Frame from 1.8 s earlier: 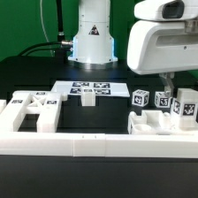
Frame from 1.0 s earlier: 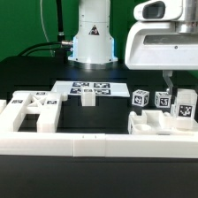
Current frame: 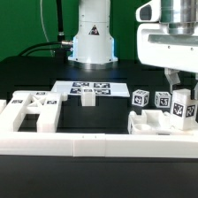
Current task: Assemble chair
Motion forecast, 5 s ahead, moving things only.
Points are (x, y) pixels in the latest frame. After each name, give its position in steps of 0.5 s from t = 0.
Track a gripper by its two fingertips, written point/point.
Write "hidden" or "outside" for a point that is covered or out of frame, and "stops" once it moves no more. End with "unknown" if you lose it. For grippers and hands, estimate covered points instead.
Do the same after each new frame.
gripper: (180, 95)/(194, 98) (175, 93)/outside (168, 95)/outside (167, 96)/outside (169, 100)/outside (178, 99)/(192, 97) (178, 98)/(195, 99) (179, 98)/(195, 101) (172, 96)/outside (167, 98)/outside (170, 102)/outside

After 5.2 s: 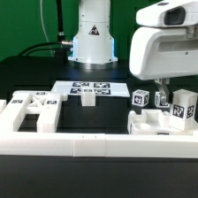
gripper: (171, 102)/outside (179, 102)/(196, 99) (181, 101)/(195, 99) (177, 101)/(195, 102) (175, 101)/(192, 103) (177, 100)/(189, 104) (172, 97)/outside (169, 99)/outside (169, 101)/outside (176, 103)/outside (179, 102)/(195, 101)

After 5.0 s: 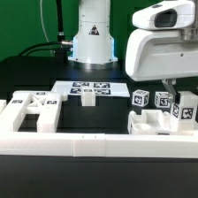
white chair leg: (184, 112) (183, 112) (183, 112) (183, 113) (183, 113) (183, 113) (183, 113) (181, 112) (171, 113) (165, 114) (166, 114)
white chair seat: (161, 125) (161, 125) (161, 125) (161, 125) (161, 126) (161, 125) (160, 125) (158, 124) (150, 124) (146, 125) (146, 125)
gripper: (179, 102)/(195, 101) (176, 101)/(194, 102) (176, 100)/(193, 103) (180, 99)/(191, 104) (170, 98)/outside (167, 100)/outside (166, 104)/outside (176, 104)/(194, 103) (169, 103)/(187, 104) (158, 103)/(176, 105) (136, 76)/(174, 78)

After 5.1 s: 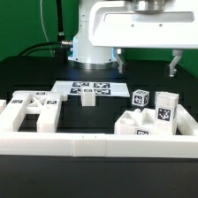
gripper: (129, 73)/(166, 75) (127, 74)/(163, 77) (98, 73)/(132, 74) (91, 78)/(124, 79) (81, 85)/(112, 85) (78, 86)/(108, 85) (76, 90)/(106, 89) (74, 94)/(103, 94) (75, 96)/(104, 95) (75, 98)/(103, 97) (83, 97)/(95, 97)

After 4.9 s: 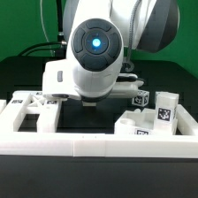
white chair leg: (89, 96) (92, 86) (98, 77) (103, 81) (108, 81) (109, 81) (113, 83) (123, 87) (129, 93) (131, 94) (130, 95)
gripper: (82, 97)/(95, 97) (87, 80)/(100, 80) (89, 75)/(103, 75) (99, 74)/(115, 75) (99, 82)/(114, 82) (101, 67)/(118, 67) (107, 69)/(125, 69) (111, 70)/(129, 70) (121, 80)/(138, 80) (124, 78)/(142, 78) (122, 84)/(139, 84)

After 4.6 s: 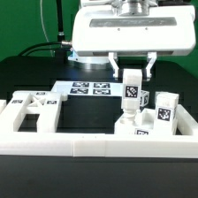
white chair leg: (131, 94) (130, 96) (129, 98) (129, 98) (129, 98) (129, 98) (128, 101) (129, 104) stops
gripper: (124, 79)/(141, 79) (122, 84)/(139, 84) (121, 84)/(139, 85) (121, 85)/(138, 85) (122, 83)/(139, 84) (121, 84)/(138, 84) (121, 89)/(138, 89) (122, 91)/(139, 91) (113, 84)/(151, 85) (102, 75)/(142, 75) (102, 81)/(141, 81)

